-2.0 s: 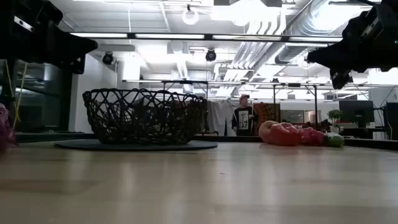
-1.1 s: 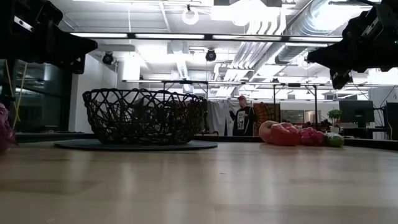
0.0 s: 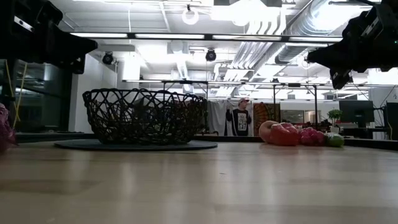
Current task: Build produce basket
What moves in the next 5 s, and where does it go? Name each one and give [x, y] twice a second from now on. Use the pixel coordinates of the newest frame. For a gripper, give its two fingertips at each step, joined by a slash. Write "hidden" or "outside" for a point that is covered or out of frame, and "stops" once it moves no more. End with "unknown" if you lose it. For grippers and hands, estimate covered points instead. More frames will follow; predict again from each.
robot's right gripper: [307, 59]/[307, 59] [307, 59]/[307, 59] [307, 59]/[307, 59] [307, 59]/[307, 59] [307, 59]/[307, 59] [307, 59]/[307, 59] [307, 59]/[307, 59] [314, 15]/[314, 15] [283, 23]/[288, 35] [275, 93]/[302, 99] [278, 128]/[305, 127]

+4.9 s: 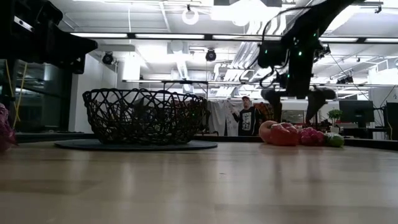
red bell pepper: [285, 134] [280, 134] [279, 134] [271, 125] [243, 51] [233, 16] [230, 2] hidden hidden hidden hidden
robot's left gripper: [103, 47]/[103, 47] [103, 47]/[103, 47] [103, 47]/[103, 47] [103, 47]/[103, 47] [107, 48]/[106, 48] outside outside outside outside outside outside
robot's right gripper: [280, 124]/[308, 124] [273, 140]/[300, 139] [269, 138]/[294, 138] [269, 132]/[281, 131] [236, 47]/[242, 60] [229, 8]/[233, 25] outside/[229, 11] outside outside outside outside

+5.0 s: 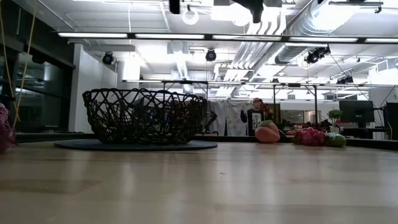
red bell pepper: hidden hidden [135, 98] [133, 115] [132, 123] stops
robot's left gripper: outside [145, 19]/[154, 12] [129, 93]/[140, 92] [125, 117]/[138, 118] [127, 110]/[142, 110] [155, 49]/[167, 37] outside outside outside stops
robot's right gripper: outside outside outside outside/[240, 2] outside/[240, 2] outside/[240, 2] outside/[240, 2] outside/[240, 2] [244, 14]/[256, 30] [301, 94]/[322, 94] [329, 126]/[356, 125]

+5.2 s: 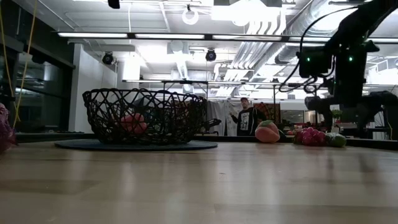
green cucumber: [333, 140] [333, 140] [331, 133] [316, 95] [269, 34] [238, 6] [223, 0] hidden hidden hidden hidden
robot's right gripper: [332, 132]/[359, 131] [327, 141]/[353, 142] [338, 146]/[349, 146] [313, 99]/[321, 100] [253, 28]/[256, 35] outside/[232, 7] outside outside outside outside outside

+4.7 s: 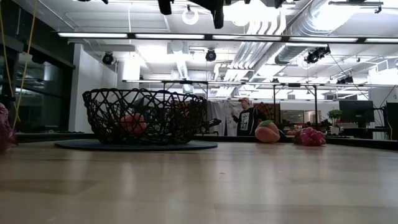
green cucumber: hidden hidden [168, 0] [166, 11] [159, 61] [145, 109] [143, 127] stops
robot's left gripper: outside outside outside [172, 10]/[176, 5] [165, 69]/[170, 65] [148, 118]/[153, 118] [143, 122]/[149, 123] [143, 119]/[153, 120] [158, 71]/[169, 65] outside outside
robot's right gripper: outside outside outside outside outside/[240, 2] outside/[239, 10] stops

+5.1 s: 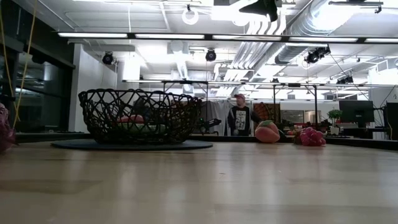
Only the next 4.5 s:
robot's right gripper: outside/[239, 12] outside/[257, 27] outside outside outside outside outside outside outside outside

